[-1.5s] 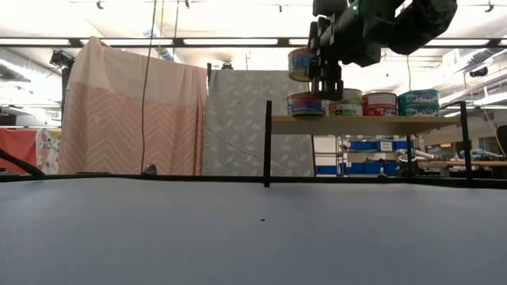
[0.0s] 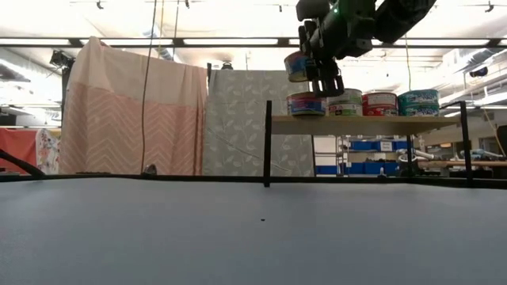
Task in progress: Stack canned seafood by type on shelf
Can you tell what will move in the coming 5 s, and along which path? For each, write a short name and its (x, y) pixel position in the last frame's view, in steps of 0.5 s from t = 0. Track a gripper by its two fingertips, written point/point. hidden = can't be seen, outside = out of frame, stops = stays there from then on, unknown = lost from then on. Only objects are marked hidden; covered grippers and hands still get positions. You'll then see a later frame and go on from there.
blue tuna can: (303, 66) (309, 68) (315, 71) (316, 71) (311, 68) (308, 70) (306, 74) (301, 76) stops
robot's right gripper: (302, 57)/(305, 74) (305, 56)/(310, 74) (304, 63)/(311, 81) (318, 60)/(323, 79) (311, 57)/(316, 76) (307, 56)/(314, 77) (307, 55)/(315, 79) (305, 53)/(314, 79) (309, 50)/(320, 76) (318, 13)/(326, 33) (282, 8)/(282, 8)

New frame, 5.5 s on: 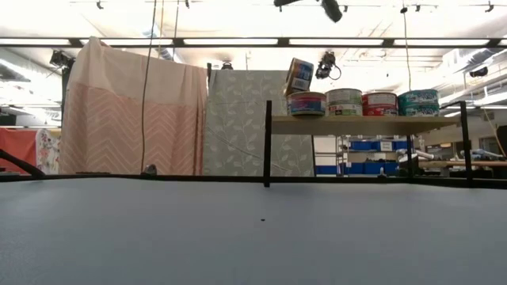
robot's right gripper: (277, 3)/(277, 3) (282, 47)/(282, 47) (291, 42)/(291, 42) (283, 26)/(283, 26) (269, 30)/(269, 30) (288, 45)/(288, 45) (280, 51)/(280, 51) (290, 60)/(290, 60) (296, 59)/(296, 59) (301, 50)/(301, 50) (291, 47)/(291, 47)

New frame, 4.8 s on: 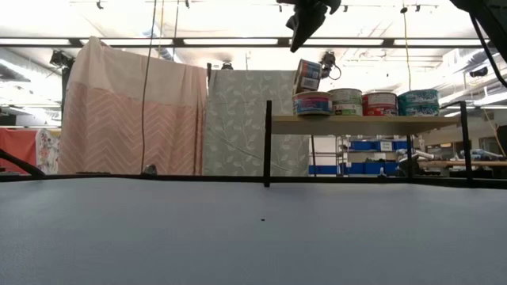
robot's right gripper: (293, 49)/(293, 49) (295, 49)/(295, 49) (300, 54)/(300, 54) (304, 59)/(304, 59) (305, 57)/(305, 57) (289, 51)/(289, 51) (302, 66)/(302, 66) (311, 57)/(311, 57) (323, 37)/(323, 39) (327, 45)/(330, 57) (314, 49)/(321, 63)

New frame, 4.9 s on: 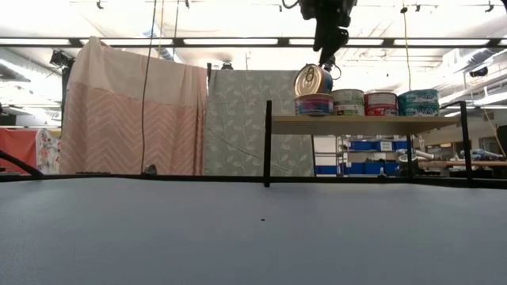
blue tuna can: (314, 82) (313, 82) (311, 82) (313, 66) (315, 50) (317, 25) (325, 28) (328, 32) (332, 48) (329, 57) (326, 65)
robot's right gripper: (315, 49)/(321, 62) (310, 56)/(318, 69) (307, 70)/(315, 79) (309, 69)/(313, 76) (312, 37)/(316, 47) (310, 11)/(317, 27) (325, 14)/(336, 29) (332, 19)/(339, 39) (339, 38)/(345, 57) (327, 55)/(329, 74) (334, 56)/(334, 75)

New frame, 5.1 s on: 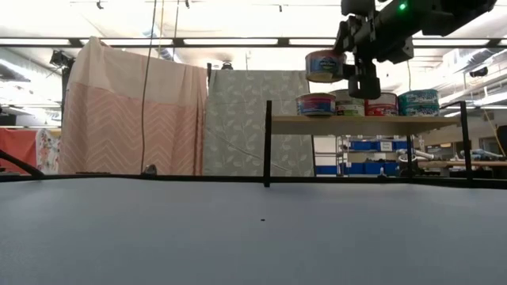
blue tuna can: (326, 66) (311, 78) (311, 80) (310, 78) (310, 76) (311, 76) (311, 77) (311, 82) (308, 82) (309, 80) (309, 77)
robot's right gripper: (333, 57)/(334, 76) (317, 69)/(318, 87) (318, 67)/(320, 88) (316, 55)/(316, 84) (313, 42)/(315, 71) (316, 39)/(318, 68) (312, 48)/(311, 74) (310, 62)/(309, 87) (302, 64)/(300, 87) (310, 56)/(303, 82) (308, 55)/(300, 78)

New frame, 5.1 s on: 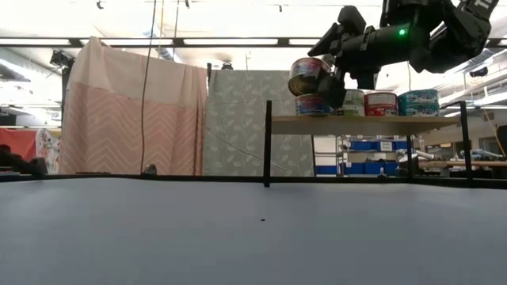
robot's right gripper: (308, 55)/(300, 78) (317, 50)/(307, 73) (306, 55)/(297, 76) (286, 6)/(285, 10) (276, 14)/(276, 14) (306, 55)/(306, 55) (297, 46)/(297, 46) (303, 55)/(303, 55) (306, 60)/(306, 60) (304, 61)/(304, 61) (292, 44)/(292, 44)

